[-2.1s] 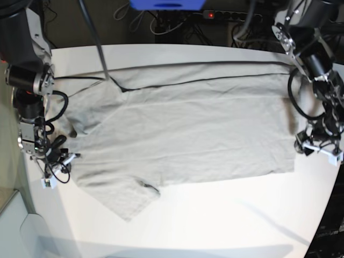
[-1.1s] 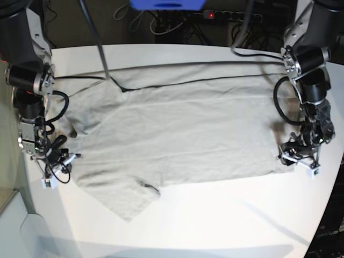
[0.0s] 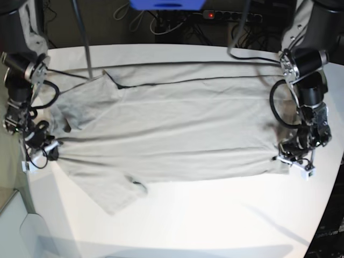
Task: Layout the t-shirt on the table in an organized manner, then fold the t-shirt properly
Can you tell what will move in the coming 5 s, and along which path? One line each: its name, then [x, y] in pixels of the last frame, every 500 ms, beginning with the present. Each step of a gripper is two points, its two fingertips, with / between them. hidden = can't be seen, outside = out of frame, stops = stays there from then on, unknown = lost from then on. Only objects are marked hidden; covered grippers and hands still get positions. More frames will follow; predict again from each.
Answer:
grey t-shirt: [167, 126] [163, 125] [160, 123] [159, 120] [159, 117] [158, 114] [158, 110] [156, 105] [155, 99] [154, 98] [153, 96]
robot's left gripper: [281, 156]/[280, 156] [271, 160]/[270, 161] [271, 157]/[270, 157] [272, 154]/[272, 154] [279, 154]/[279, 154] [285, 161]/[285, 162] [284, 154]/[283, 154] [284, 143]/[284, 143] [284, 135]/[284, 136] [285, 130]/[284, 130] [283, 117]/[282, 117]
robot's right gripper: [58, 159]/[58, 159] [56, 155]/[55, 155] [50, 154]/[50, 154] [42, 150]/[41, 150] [42, 147]/[41, 147] [40, 150]/[39, 150] [32, 152]/[31, 152] [23, 141]/[22, 141] [26, 130]/[25, 130] [31, 113]/[30, 113] [32, 105]/[31, 105]

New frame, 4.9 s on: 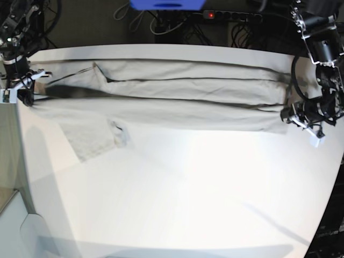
grey t-shirt: [153, 97] [153, 93] [152, 89] [151, 87] stops
robot's left gripper: [283, 121]/[283, 121] [286, 114]/[286, 114] [295, 120]/[294, 120] [294, 112]/[293, 112] [286, 106]/[286, 106] [290, 103]/[281, 104] [294, 104]/[284, 107] [296, 101]/[284, 104] [309, 95]/[298, 100] [309, 93]/[298, 97] [305, 91]/[294, 96]
robot's right gripper: [32, 105]/[31, 105] [31, 99]/[30, 99] [25, 99]/[24, 99] [29, 94]/[28, 94] [31, 88]/[30, 88] [33, 80]/[29, 80] [21, 79]/[9, 79] [43, 121]/[28, 124] [69, 136]/[51, 142] [80, 134]/[63, 140] [88, 134]/[78, 137]

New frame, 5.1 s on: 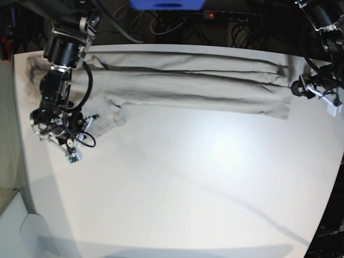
grey t-shirt: [150, 86] [151, 86] [151, 86] [151, 85] [151, 85] [153, 83] [155, 82] stops
robot's left gripper: [305, 89]/[294, 93] [305, 86]/[293, 90] [305, 84]/[293, 88] [310, 82]/[300, 88] [310, 83]/[299, 89] [308, 89]/[299, 94] [310, 91]/[301, 96] [313, 95]/[304, 101] [313, 94]/[302, 100] [297, 95]/[286, 100] [288, 103]/[276, 106]
robot's right gripper: [86, 134]/[80, 136] [83, 137]/[83, 137] [90, 137]/[73, 143] [90, 137]/[83, 140] [81, 145]/[79, 146] [73, 120]/[71, 121] [59, 95]/[57, 95] [63, 79]/[61, 79] [68, 75]/[66, 75] [71, 72]/[69, 72] [71, 74]/[70, 75]

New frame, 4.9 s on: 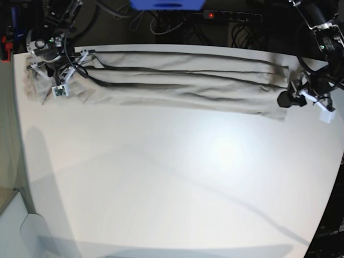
grey t-shirt: [156, 81] [156, 81] [156, 81] [156, 81] [156, 81] [146, 81] [136, 80] [131, 82] [128, 83] [126, 83] [124, 84]
robot's left gripper: [292, 101]/[281, 105] [288, 96]/[274, 99] [288, 94]/[273, 97] [284, 93]/[278, 94] [286, 93]/[284, 94] [249, 103]/[247, 103] [197, 87]/[196, 86] [177, 96]/[175, 96] [159, 101]/[157, 101] [156, 98]/[154, 97] [143, 101]/[141, 100]
robot's right gripper: [71, 74]/[69, 75] [74, 75]/[72, 76] [74, 78]/[72, 79] [76, 78]/[74, 78] [76, 79]/[74, 80] [81, 81]/[79, 81] [82, 81]/[81, 82] [86, 85]/[85, 85] [86, 88]/[84, 88] stops

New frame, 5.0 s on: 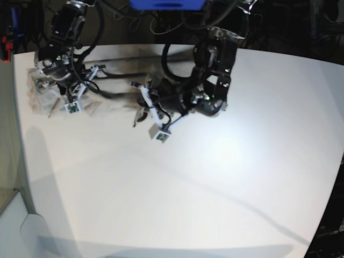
grey t-shirt: [124, 84] [124, 84] [122, 86] [122, 87] [122, 90] [125, 96] [133, 102] [135, 103] [135, 104] [137, 104] [142, 104]
robot's left gripper: [143, 101]/[141, 100] [149, 101]/[134, 94] [175, 121]/[168, 120] [179, 96]/[179, 96] [190, 95]/[190, 95] [196, 106]/[196, 106] [209, 112]/[209, 112] stops
robot's right gripper: [85, 90]/[83, 90] [85, 90]/[83, 90] [82, 93]/[80, 93] [81, 95]/[80, 95] [81, 96]/[79, 97] [76, 99]/[56, 104] [59, 99]/[39, 102] [67, 92]/[48, 93] [67, 94]/[49, 92] [68, 94]/[64, 94] [76, 94]/[73, 95]

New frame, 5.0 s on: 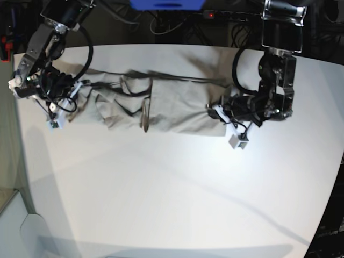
grey t-shirt: [142, 104] [147, 106] [153, 108] [160, 108] [167, 109] [182, 110] [187, 109] [191, 109] [195, 107] [199, 103] [203, 99]
robot's left gripper: [211, 113]/[211, 113] [221, 125]/[221, 125] [259, 115]/[259, 115] [249, 117]/[249, 117] [233, 117]/[233, 117] [230, 117]/[230, 117] [228, 117]/[228, 117] [234, 115]/[234, 115] [270, 108]/[270, 108] [313, 88]/[313, 88] [315, 81]/[315, 81]
robot's right gripper: [76, 94]/[73, 95] [75, 112]/[71, 113] [84, 117]/[81, 118] [100, 118]/[97, 119] [111, 123]/[108, 124] [165, 121]/[163, 123] [185, 117]/[182, 119] [203, 110]/[201, 113] [209, 113]/[207, 116] [227, 101]/[222, 108] [234, 103]/[226, 115]

